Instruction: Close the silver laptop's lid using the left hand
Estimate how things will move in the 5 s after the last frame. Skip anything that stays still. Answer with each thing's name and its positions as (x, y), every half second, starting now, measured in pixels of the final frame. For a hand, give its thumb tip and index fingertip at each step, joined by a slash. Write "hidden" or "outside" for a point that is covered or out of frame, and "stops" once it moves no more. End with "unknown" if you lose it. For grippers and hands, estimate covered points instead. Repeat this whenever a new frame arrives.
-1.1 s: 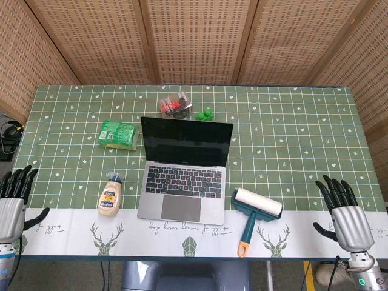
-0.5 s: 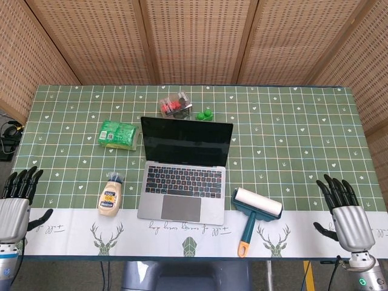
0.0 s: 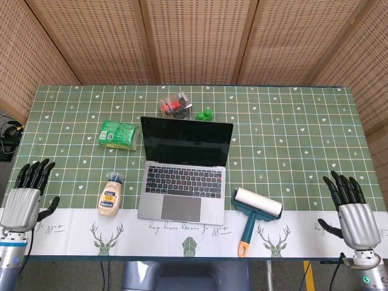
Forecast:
silver laptop: (184, 171) (184, 171) (184, 171) (184, 171) (184, 172) (184, 177) (184, 187) (183, 194) stops
left robot hand: (58, 198)/(54, 163) (97, 158)/(109, 132) (139, 132)/(158, 111) (169, 120)/(187, 103) (178, 124)/(191, 117) (181, 130)/(189, 129) (182, 146)/(189, 150) (178, 173)/(185, 178) (173, 196)/(178, 201) (170, 205)/(175, 210) (164, 205)/(175, 199)
right robot hand: (319, 220)/(324, 178) (326, 215)/(334, 172) (331, 212)/(342, 169) (336, 210)/(349, 167) (338, 210)/(352, 166) (337, 210)/(352, 166) (335, 212)/(349, 168) (333, 214)/(346, 170) (332, 215)/(345, 170) stops

